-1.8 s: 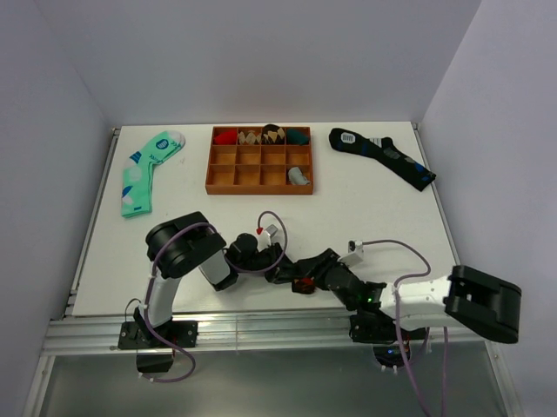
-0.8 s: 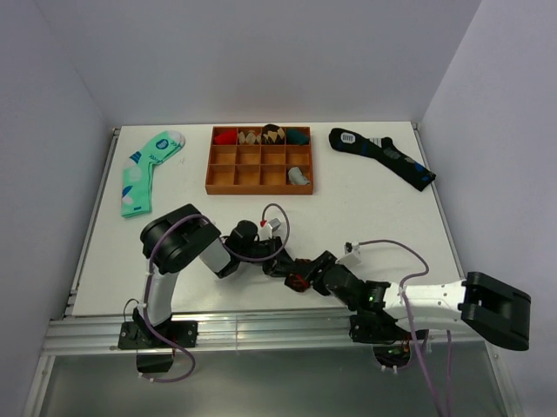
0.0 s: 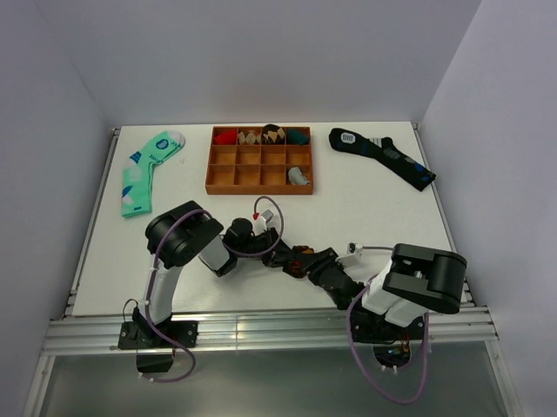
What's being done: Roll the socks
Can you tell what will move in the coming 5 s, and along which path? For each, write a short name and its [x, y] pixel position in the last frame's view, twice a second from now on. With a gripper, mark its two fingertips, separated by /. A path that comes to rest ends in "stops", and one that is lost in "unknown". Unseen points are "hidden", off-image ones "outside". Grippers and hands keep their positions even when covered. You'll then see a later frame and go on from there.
black, red and orange rolled sock: [298, 262] [297, 264] [294, 273] [296, 282] [295, 284] [292, 282] [288, 276] [287, 271] [290, 270] [293, 269] [296, 280]
robot's left gripper: [299, 264]/[300, 262] [296, 265]/[298, 263] [290, 274]/[294, 271] [291, 282]/[295, 278] [292, 280]/[292, 280] [291, 280]/[291, 280] [290, 273]/[290, 273] [289, 269]/[289, 269] [293, 264]/[293, 264] [296, 267]/[296, 267] [297, 282]/[297, 282]
robot's right gripper: [296, 254]/[301, 260] [294, 256]/[299, 262] [292, 266]/[298, 271] [297, 276]/[302, 280] [295, 278]/[300, 282] [289, 276]/[298, 282] [283, 267]/[290, 273] [282, 262]/[289, 268] [286, 256]/[291, 262] [287, 259]/[294, 263] [288, 273]/[296, 276]

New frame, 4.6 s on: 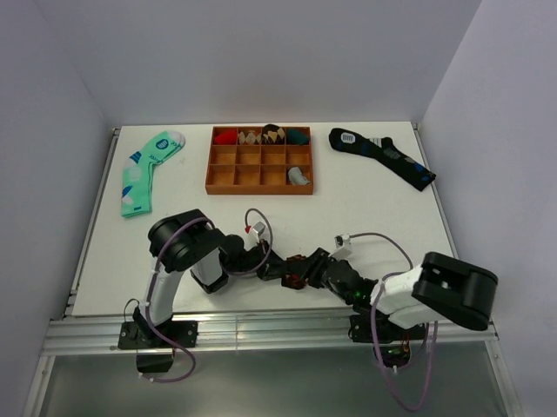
black, red and orange rolled sock: [295, 272] [296, 283] [298, 287] [295, 285] [294, 283] [294, 279] [297, 280] [300, 281] [301, 282] [300, 280] [299, 277]
robot's left gripper: [296, 272]/[296, 272] [297, 283]/[297, 283] [297, 287]/[298, 286] [289, 285]/[291, 283] [284, 285]/[285, 282] [283, 281]/[284, 279] [288, 277]/[288, 277] [292, 279]/[292, 279] stops
robot's right gripper: [288, 264]/[296, 267] [289, 274]/[296, 277] [292, 277]/[298, 280] [291, 274]/[296, 277] [292, 274]/[297, 277] [293, 270]/[297, 274] [297, 272]/[302, 276] [299, 274]/[306, 280] [296, 275]/[306, 282] [292, 271]/[303, 279] [290, 267]/[300, 274]

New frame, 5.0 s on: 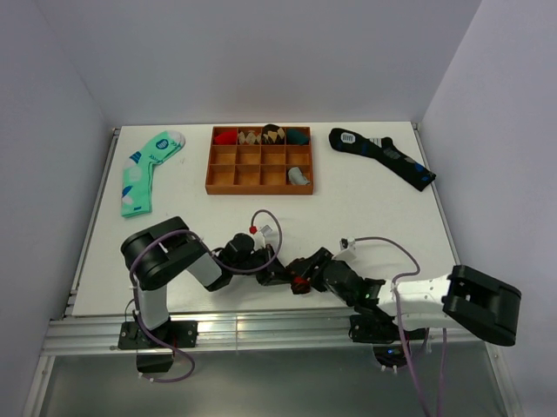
black, red and orange rolled sock: [299, 277] [297, 276] [293, 276] [289, 276] [288, 275] [287, 275] [285, 274] [283, 273] [282, 274] [283, 290] [292, 285]
robot's left gripper: [295, 280]/[295, 280] [292, 280]/[292, 280] [286, 279]/[286, 279] [283, 277]/[283, 277] [282, 276]/[282, 276] [281, 276]/[281, 276] [279, 274]/[279, 274] [278, 272]/[278, 272] [276, 271]/[276, 271] [274, 254]/[276, 252] [260, 233]/[261, 232]
robot's right gripper: [290, 267]/[300, 274] [286, 261]/[295, 268] [284, 267]/[294, 273] [281, 271]/[293, 277] [278, 270]/[289, 275] [278, 271]/[288, 274] [275, 271]/[287, 273] [276, 271]/[286, 273] [276, 271]/[285, 273] [278, 288]/[286, 290] [290, 285]/[298, 287]

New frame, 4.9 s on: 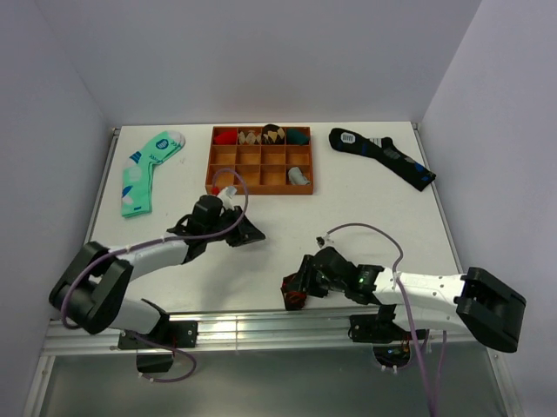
black, red and orange rolled sock: [293, 292] [284, 230] [272, 180] [270, 167] [271, 168] [271, 170] [272, 172] [272, 173] [273, 174] stops
robot's left gripper: [263, 236]/[264, 236] [241, 212]/[242, 212] [229, 209]/[230, 209] [224, 203]/[225, 203] [224, 204]/[224, 204] [224, 206]/[225, 206] stops
robot's right gripper: [288, 287]/[297, 289] [281, 233]/[291, 235] [266, 169]/[276, 172] [265, 161]/[272, 165] [262, 164]/[268, 169] [264, 167]/[271, 171] [267, 169]/[274, 173] [268, 171]/[276, 174] [269, 172]/[277, 175] [270, 174]/[278, 176] [272, 177]/[281, 179]

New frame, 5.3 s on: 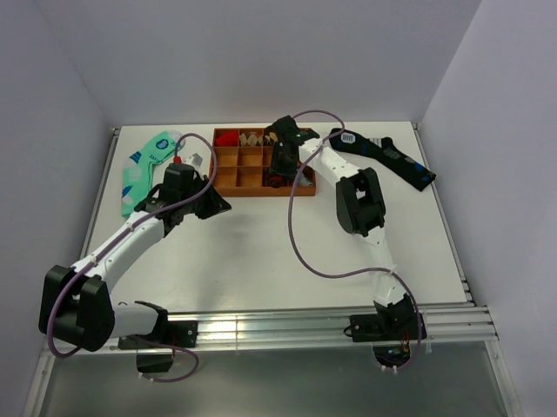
robot's left gripper: [229, 206]/[229, 206] [229, 204]/[229, 204] [226, 202]/[226, 202] [222, 204]/[222, 204] [221, 204]/[221, 204] [221, 209]/[221, 209] [220, 212]/[221, 212] [221, 214]/[221, 214] [221, 215]/[221, 215] [222, 213]/[223, 212] [221, 192]/[224, 190]
robot's right gripper: [273, 178]/[282, 180] [274, 180]/[283, 181] [274, 180]/[284, 181] [275, 181]/[284, 181] [277, 186]/[287, 186] [278, 188]/[287, 187] [277, 188]/[286, 188] stops

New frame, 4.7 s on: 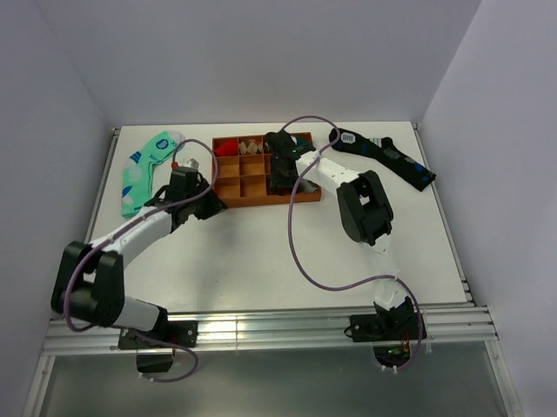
robot's left gripper: [222, 208]/[225, 206] [227, 180]/[229, 179] [227, 189]/[228, 188] [227, 189]/[228, 188] [227, 190]/[228, 189] [228, 190]/[229, 190] [228, 190]/[229, 190] [228, 189]/[229, 188] [229, 192]/[230, 191] [225, 171]/[233, 166] [200, 182]/[212, 179]
robot's right gripper: [275, 192]/[285, 192] [275, 192]/[284, 192] [274, 193]/[283, 193] [267, 194]/[285, 194] [268, 195]/[288, 195] [270, 195]/[291, 196] [271, 194]/[292, 195] [277, 190]/[300, 191] [278, 181]/[302, 182] [282, 175]/[311, 177] [312, 191]/[341, 193]

